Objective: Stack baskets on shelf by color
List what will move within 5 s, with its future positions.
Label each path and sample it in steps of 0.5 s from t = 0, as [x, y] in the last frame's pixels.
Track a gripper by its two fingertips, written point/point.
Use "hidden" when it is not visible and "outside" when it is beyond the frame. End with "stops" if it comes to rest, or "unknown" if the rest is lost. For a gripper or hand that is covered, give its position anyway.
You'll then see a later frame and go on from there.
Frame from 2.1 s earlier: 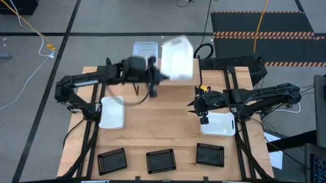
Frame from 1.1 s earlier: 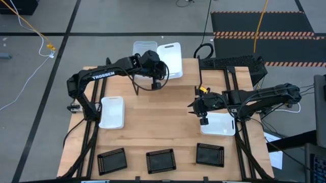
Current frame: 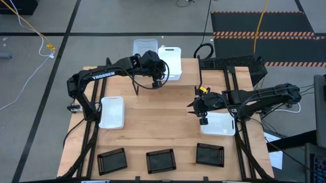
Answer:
white plastic basket: [112, 113] [112, 113] [112, 113] [112, 113] [112, 113] [112, 113] [112, 113] [112, 113] [112, 113] [115, 120] [120, 129]
robot's left gripper: [164, 71]/[164, 73] [149, 61]/[151, 68] [144, 64]/[145, 70] [144, 71]/[145, 74] [141, 69]/[142, 72] [124, 87]/[127, 92] [121, 119]/[123, 123] [113, 101]/[118, 102] [122, 100]/[126, 101] [126, 110]/[126, 110] [133, 132]/[133, 132]
robot's right gripper: [187, 112]/[187, 107] [187, 112]/[187, 107] [187, 112]/[186, 107] [187, 112]/[186, 107] [187, 112]/[186, 107] [187, 113]/[186, 108] [183, 113]/[182, 108] stops

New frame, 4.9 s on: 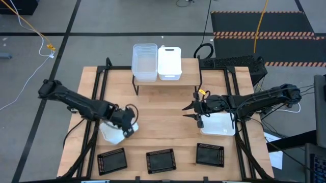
white plastic basket: [118, 130] [127, 128] [135, 126] [133, 125] [131, 124] [129, 123] [131, 133] [144, 137] [159, 97] [170, 47] [174, 47]
robot's left gripper: [132, 128]/[132, 128] [129, 140]/[129, 140] [134, 140]/[134, 140] [135, 138]/[135, 139] [143, 120]/[147, 127] [143, 127]/[147, 131] [140, 137]/[141, 137] [141, 150]/[141, 151] [152, 117]/[152, 117] [168, 66]/[168, 66] [173, 66]/[173, 66]
robot's right gripper: [183, 115]/[182, 110] [183, 115]/[182, 110] [168, 124]/[166, 119] [161, 131]/[159, 126] [163, 128]/[161, 123] [170, 115]/[169, 111] [171, 116]/[171, 111] [174, 116]/[174, 111] [184, 107]/[184, 102] [188, 105]/[189, 100] [190, 105]/[191, 100]

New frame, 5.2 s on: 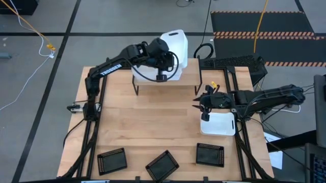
white plastic basket: [174, 51] [168, 54] [170, 58] [171, 63] stops
robot's left gripper: [172, 66]/[172, 66] [168, 66]/[168, 67] [167, 67]/[167, 68] [169, 65]/[170, 71] [167, 73]/[167, 79] [165, 72]/[167, 78] [166, 73]/[168, 78] [175, 73]/[174, 79] [196, 109]/[193, 115] [205, 110]/[207, 115] [200, 110]/[203, 115]
robot's right gripper: [192, 105]/[193, 101] [195, 103]/[196, 98] [196, 103]/[196, 98] [195, 103]/[196, 98] [195, 103]/[196, 98] [195, 103]/[196, 98] [195, 103]/[196, 98] [196, 102]/[197, 98] [201, 100]/[202, 95] [202, 103]/[203, 99] [201, 103]/[202, 99]

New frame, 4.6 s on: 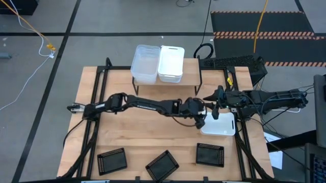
white plastic basket: [218, 124] [216, 123] [195, 123] [174, 124] [171, 123] [171, 123] [170, 123] [171, 112] [175, 79] [175, 41] [171, 53]
robot's left gripper: [204, 111]/[207, 116] [199, 110]/[202, 114] [188, 108]/[188, 108] [179, 106]/[179, 106] [178, 116]/[178, 124] [176, 135]/[176, 140] [168, 138]/[168, 138] [161, 135]/[161, 135] [166, 88]/[166, 88] [172, 58]/[172, 58] [167, 67]/[167, 67]

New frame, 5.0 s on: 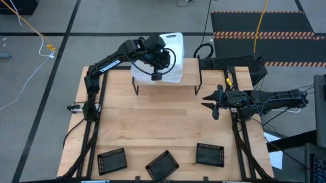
white plastic basket: [171, 53] [171, 57] [172, 60] [172, 62] stops
robot's left gripper: [167, 67]/[167, 67] [168, 69]/[168, 69] [167, 65]/[167, 71] [164, 67]/[166, 71] [167, 68]/[168, 71] [156, 66]/[157, 70] [139, 109]/[141, 113] [115, 142]/[115, 146] [117, 149]/[116, 153] [113, 141]/[115, 143] [123, 161]/[126, 161]
robot's right gripper: [201, 103]/[202, 99] [201, 103]/[202, 99] [201, 103]/[202, 99] [201, 103]/[202, 99] [201, 103]/[202, 99] [199, 107]/[200, 103] [195, 117]/[195, 113] [190, 119]/[190, 114] stops

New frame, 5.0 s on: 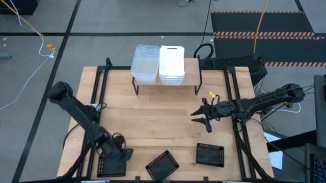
black mesh basket: [112, 166] [112, 166] [112, 166] [117, 163] [144, 152] [181, 106] [199, 66] [194, 60] [191, 57] [191, 68] [191, 74]
robot's left gripper: [123, 161]/[126, 161] [126, 166]/[129, 166] [123, 158]/[127, 159] [127, 163]/[129, 163] [144, 164]/[144, 165] [178, 117]/[178, 117] [196, 75]/[196, 75] [194, 71]/[194, 72] [190, 68]/[190, 69] [190, 73]/[191, 75] [191, 74]/[191, 77]
robot's right gripper: [191, 120]/[191, 116] [193, 126]/[192, 122] [196, 130]/[194, 126] [195, 130]/[194, 126] [195, 130]/[194, 125] [196, 121]/[195, 117] [195, 115]/[194, 111] [194, 104]/[194, 100] [195, 96]/[196, 92] stops

